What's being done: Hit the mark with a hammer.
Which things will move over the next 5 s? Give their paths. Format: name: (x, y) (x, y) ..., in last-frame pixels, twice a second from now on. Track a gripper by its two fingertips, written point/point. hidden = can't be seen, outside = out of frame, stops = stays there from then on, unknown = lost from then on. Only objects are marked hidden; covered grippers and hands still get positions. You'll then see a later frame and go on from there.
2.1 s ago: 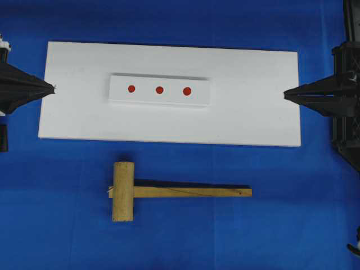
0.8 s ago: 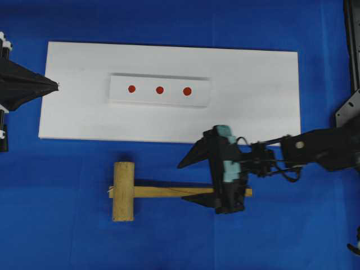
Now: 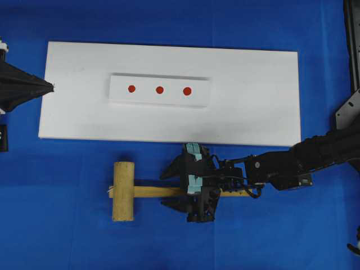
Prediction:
wooden mallet: (180, 192) (188, 191) (191, 170) (189, 139) (188, 89) (184, 87) (180, 85) stops
left gripper: (54, 86)/(54, 91) (52, 86)/(52, 91) (52, 86)/(52, 91) (52, 86)/(52, 91) (53, 87)/(53, 92) (53, 87)/(53, 92) (53, 87)/(53, 92) (53, 78)/(52, 99) (59, 68)/(56, 103) (87, 59)/(87, 93) (120, 59)/(122, 92)
right gripper: (160, 178)/(161, 202) (163, 187)/(165, 198) (166, 164)/(167, 177) (165, 133)/(166, 146) (164, 82)/(164, 95) (159, 79)/(161, 93) (154, 76)/(158, 92) stops

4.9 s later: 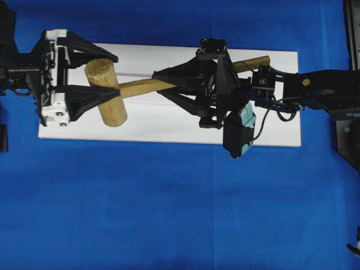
wooden mallet: (179, 84) (179, 84) (178, 82) (176, 84) (173, 88) (170, 92) (169, 93) (169, 92) (177, 93) (189, 94) (189, 78)
left gripper: (118, 59)/(120, 92) (123, 63)/(125, 91) (125, 68)/(126, 90) (125, 70)/(126, 93) (123, 75)/(123, 101) (118, 80)/(117, 107) (116, 82)/(115, 109) (115, 75)/(114, 112) (88, 73)/(87, 113) (53, 73)/(51, 113) (50, 74)/(48, 114)
right gripper: (152, 75)/(157, 91) (152, 75)/(157, 90) (151, 70)/(155, 91) (152, 66)/(155, 97) (157, 71)/(161, 101) (162, 81)/(163, 99) (163, 85)/(163, 98) (163, 86)/(164, 96) (172, 87)/(172, 97) (184, 88)/(183, 99) (186, 74)/(183, 84)

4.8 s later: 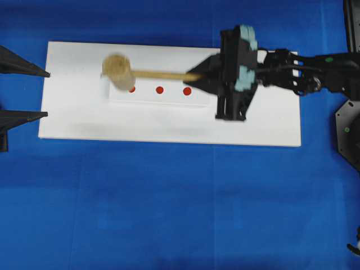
wooden mallet: (189, 76) (188, 80) (190, 81) (205, 75) (214, 81) (229, 80) (240, 77) (239, 80) (238, 83) (217, 85) (174, 86)
right gripper: (186, 73)/(183, 82) (185, 77)/(183, 86) (188, 79)/(185, 89) (201, 73)/(199, 82) (211, 78)/(208, 87) (226, 78)/(222, 88) (237, 74)/(233, 85) (235, 77)/(231, 88) (232, 81)/(229, 90) (212, 83)/(210, 92) (172, 83)/(170, 93)

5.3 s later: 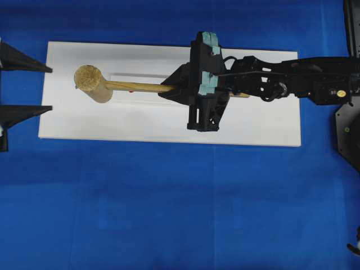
wooden mallet: (162, 87) (162, 88) (162, 88) (162, 88) (162, 89) (162, 89) (164, 88) (169, 102) (169, 102) (172, 102) (178, 102)
left gripper: (52, 70)/(52, 108) (83, 67)/(86, 102) (116, 69)/(118, 102) (118, 74)/(119, 97) (117, 75)/(118, 97) (117, 77)/(119, 97) (119, 84)/(123, 96) (119, 105)/(122, 109) (119, 104)/(121, 108) (110, 101)/(112, 105) (92, 95)/(95, 101)
right gripper: (160, 84)/(158, 94) (160, 84)/(158, 94) (160, 85)/(158, 95) (160, 85)/(158, 96) (161, 84)/(159, 98) (166, 77)/(165, 108) (165, 76)/(166, 108) (164, 75)/(167, 107) (164, 86)/(168, 105) (169, 91)/(172, 104) (177, 92)/(178, 105)

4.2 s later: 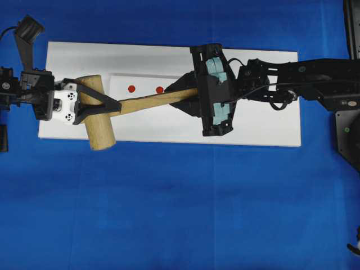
wooden mallet: (169, 102) (175, 102) (180, 101) (186, 101) (186, 122) (185, 177) (184, 185) (183, 192) (180, 192) stops
left gripper: (119, 104)/(121, 108) (102, 98)/(104, 104) (85, 93)/(87, 99) (68, 87)/(70, 95) (66, 81)/(68, 97) (66, 69)/(68, 101) (65, 69)/(67, 101) (64, 69)/(66, 101) (63, 68)/(66, 99) (62, 67)/(66, 98) (61, 66)/(64, 97)
right gripper: (164, 91)/(169, 103) (172, 92)/(175, 104) (181, 92)/(181, 105) (189, 93)/(187, 106) (190, 114)/(187, 129) (191, 167)/(188, 183) (190, 176)/(188, 190) (190, 184)/(188, 197) (187, 185)/(185, 198) (183, 185)/(181, 196) (184, 179)/(182, 202)

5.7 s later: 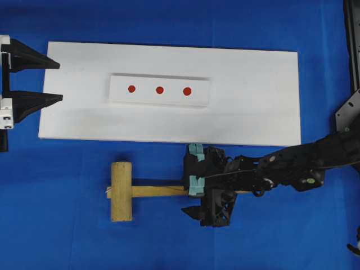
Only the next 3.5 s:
left gripper: (60, 66)/(62, 98) (60, 66)/(62, 98) (60, 66)/(62, 98) (53, 62)/(56, 95) (45, 62)/(48, 96) (40, 70)/(42, 104) (39, 80)/(39, 114) (39, 83)/(38, 116)
right gripper: (184, 175)/(181, 209) (179, 168)/(183, 200) (180, 110)/(180, 141) (199, 85)/(198, 117) (251, 79)/(252, 113) (288, 87)/(288, 120) (294, 86)/(293, 118) (293, 85)/(292, 117)

